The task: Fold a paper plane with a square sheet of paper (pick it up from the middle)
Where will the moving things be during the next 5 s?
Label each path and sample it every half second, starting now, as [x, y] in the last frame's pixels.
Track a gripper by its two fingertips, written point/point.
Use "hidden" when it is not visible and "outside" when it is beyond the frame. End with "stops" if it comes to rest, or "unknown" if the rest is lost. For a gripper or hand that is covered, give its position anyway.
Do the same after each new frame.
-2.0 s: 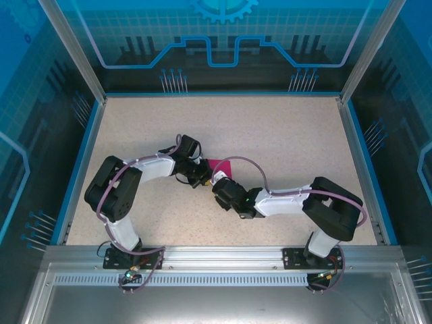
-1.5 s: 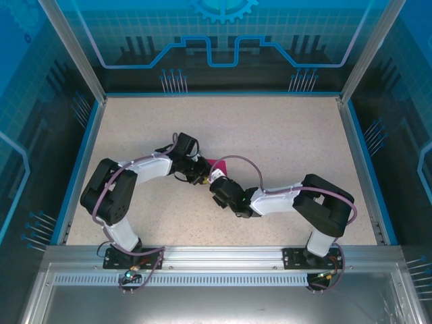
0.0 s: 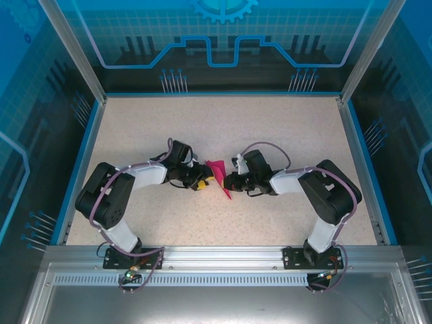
robot's left gripper: [208, 184]/[214, 178] [211, 183]/[215, 179] [217, 179]/[220, 176] stops

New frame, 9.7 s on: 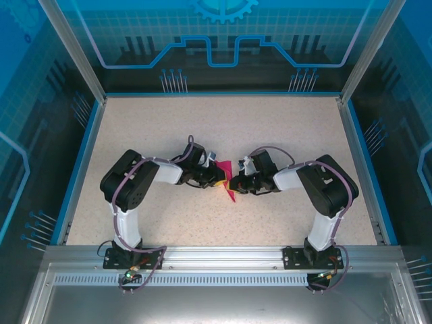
robot's right gripper: [228, 188]/[228, 188] [229, 189]/[231, 190] [230, 191]/[231, 192] [233, 196]/[233, 196] [236, 191]/[240, 192] [226, 191]/[227, 191] [231, 194]/[231, 194] [232, 196]/[232, 196] [237, 203]/[237, 203] [236, 195]/[236, 195] [230, 194]/[230, 194]

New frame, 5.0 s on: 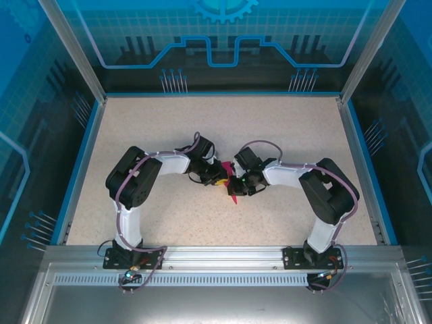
robot's left gripper: [225, 181]/[227, 180] [224, 181]/[226, 180] [228, 185]/[229, 184] [229, 179]/[231, 179] [227, 174]/[230, 174] [219, 164]/[221, 164] [210, 152]/[214, 151] [222, 172]/[229, 170] [218, 179]/[238, 176] [219, 185]/[238, 184] [220, 185]/[233, 184]
robot's right gripper: [230, 194]/[230, 194] [230, 194]/[230, 194] [230, 194]/[230, 194] [233, 196]/[233, 196] [233, 197]/[233, 197] [234, 197]/[234, 197] [235, 199]/[235, 199] [236, 190]/[243, 191] [260, 175]/[281, 183] [269, 179]/[290, 190] [269, 179]/[290, 190]

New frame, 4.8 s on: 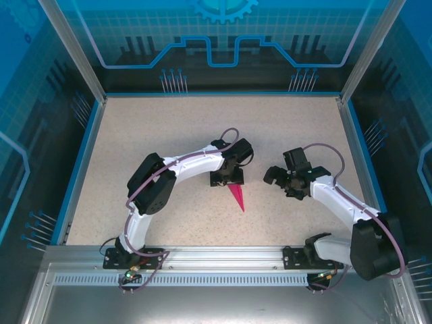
pink paper sheet: [232, 182] [232, 182] [240, 170] [245, 168] [244, 180] [240, 183] [238, 185] stops
robot's left gripper: [218, 184]/[235, 184] [225, 184]/[229, 184] [230, 170]/[230, 170] [236, 168]/[236, 168] [235, 178]/[235, 178] [229, 183]/[229, 183] [228, 184]/[228, 184] [228, 185]/[228, 185] [227, 186]/[227, 186] [226, 187]/[227, 187] [231, 182]/[232, 181]
robot's right gripper: [269, 179]/[290, 190] [269, 179]/[290, 190] [265, 176]/[285, 187] [263, 174]/[282, 184] [247, 180]/[261, 184] [233, 182]/[242, 182] [235, 186]/[248, 185] [232, 189]/[245, 188] [230, 193]/[241, 193] [231, 192]/[241, 192] [231, 196]/[242, 196]

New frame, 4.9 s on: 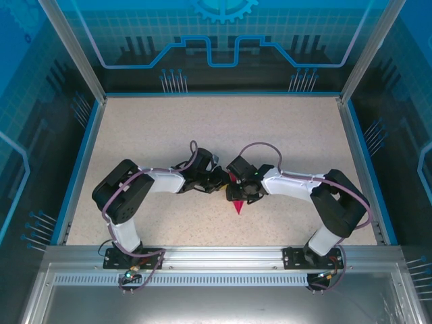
pink paper sheet: [236, 187] [237, 187] [237, 187] [237, 187] [237, 188] [237, 188] [238, 187] [239, 185] [234, 175] [225, 152] [224, 143]
robot's left gripper: [230, 183]/[231, 182] [231, 182]/[232, 181] [230, 184]/[231, 183] [229, 185]/[230, 185] [229, 186]/[229, 186] [228, 186]/[229, 186] [222, 185]/[230, 180] [190, 172]/[210, 163] [177, 172]/[199, 163] [164, 172]/[184, 161] [161, 175]/[181, 164]
robot's right gripper: [231, 196]/[242, 195] [229, 195]/[242, 194] [234, 195]/[241, 194] [233, 196]/[243, 195] [231, 195]/[243, 195] [235, 196]/[242, 196] [238, 193]/[239, 193] [240, 191]/[243, 191] [240, 191]/[242, 191] [228, 159]/[230, 158] [224, 152]/[227, 152]

